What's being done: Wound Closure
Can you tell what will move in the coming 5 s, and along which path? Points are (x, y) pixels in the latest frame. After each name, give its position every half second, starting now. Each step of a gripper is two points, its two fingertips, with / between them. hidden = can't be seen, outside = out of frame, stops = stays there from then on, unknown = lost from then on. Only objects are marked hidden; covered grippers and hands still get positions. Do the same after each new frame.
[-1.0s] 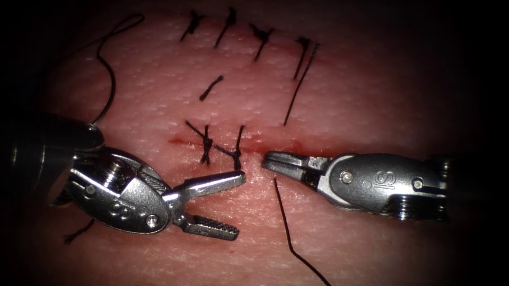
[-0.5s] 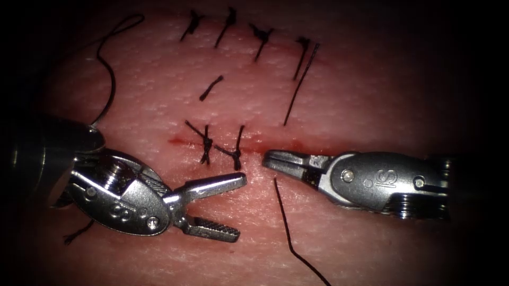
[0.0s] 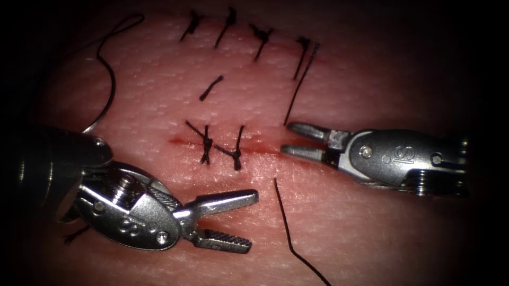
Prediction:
black suture thread: (280, 199) (280, 199) (279, 198) (277, 197) (272, 195) (268, 192) (269, 190) (270, 189) (269, 192) (270, 192) (273, 197)
left gripper: (258, 196)/(250, 247) (297, 228)/(280, 285) (331, 255)/(322, 285) (353, 273)/(351, 282) (330, 250)/(326, 263) (313, 233)/(309, 247) (309, 220)/(305, 234) (311, 213)/(306, 228) (312, 213)/(308, 227) (312, 211)/(308, 225) (311, 167)/(292, 256)
right gripper: (288, 126)/(282, 149) (322, 99)/(305, 151) (322, 102)/(306, 154) (321, 107)/(306, 158) (315, 117)/(303, 170) (286, 139)/(282, 194) (265, 150)/(264, 205) (255, 157)/(259, 207) (248, 175)/(250, 196) (250, 180)/(251, 191) (256, 168)/(256, 179)

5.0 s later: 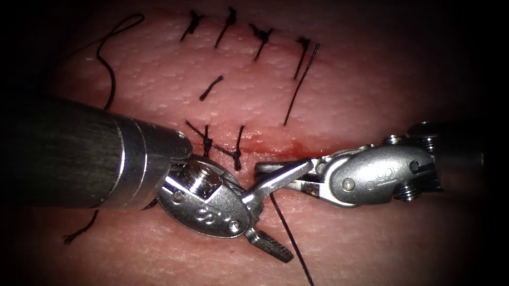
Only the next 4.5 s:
black suture thread: (273, 197) (297, 162) (292, 151) (286, 154) (283, 156) (277, 156) (255, 138) (235, 130) (214, 126) (194, 123)
left gripper: (311, 164)/(290, 258) (325, 168)/(303, 274) (346, 175)/(324, 279) (375, 218)/(352, 285) (411, 246)/(386, 285) (385, 285)/(378, 285) (262, 264)/(258, 274) (197, 244)/(195, 257) (163, 224)/(161, 237) (128, 204)/(126, 217)
right gripper: (256, 167)/(256, 178) (273, 121)/(273, 132) (266, 103)/(266, 112) (259, 107)/(259, 116) (258, 109)/(259, 118) (259, 109)/(260, 118) (272, 113)/(272, 122) (289, 113)/(288, 135) (310, 111)/(305, 153) (330, 109)/(322, 171)

